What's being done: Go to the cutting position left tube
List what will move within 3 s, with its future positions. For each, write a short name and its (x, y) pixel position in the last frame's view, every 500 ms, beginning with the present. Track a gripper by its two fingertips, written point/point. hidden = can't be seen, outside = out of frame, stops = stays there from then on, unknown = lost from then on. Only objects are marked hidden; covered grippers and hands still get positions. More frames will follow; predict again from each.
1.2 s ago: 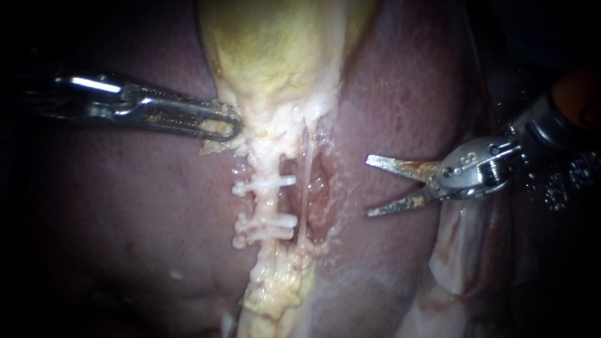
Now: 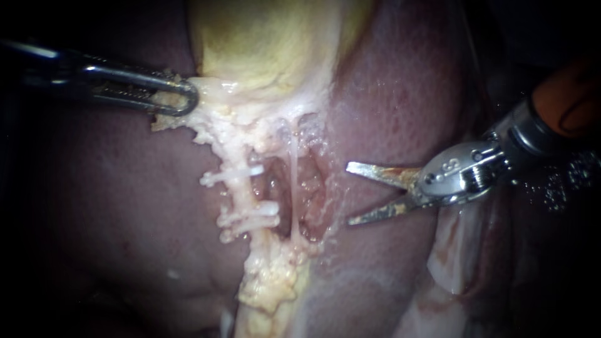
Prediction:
pale duct with white clips: (243, 194) (241, 193) (239, 192) (237, 192) (235, 192) (231, 192) (226, 193)
right gripper: (347, 166)/(347, 223) (295, 178)/(296, 231) (272, 177)/(274, 226) (252, 180)/(248, 225) (223, 186)/(213, 228) (182, 179)/(186, 224) (168, 178)/(173, 226)

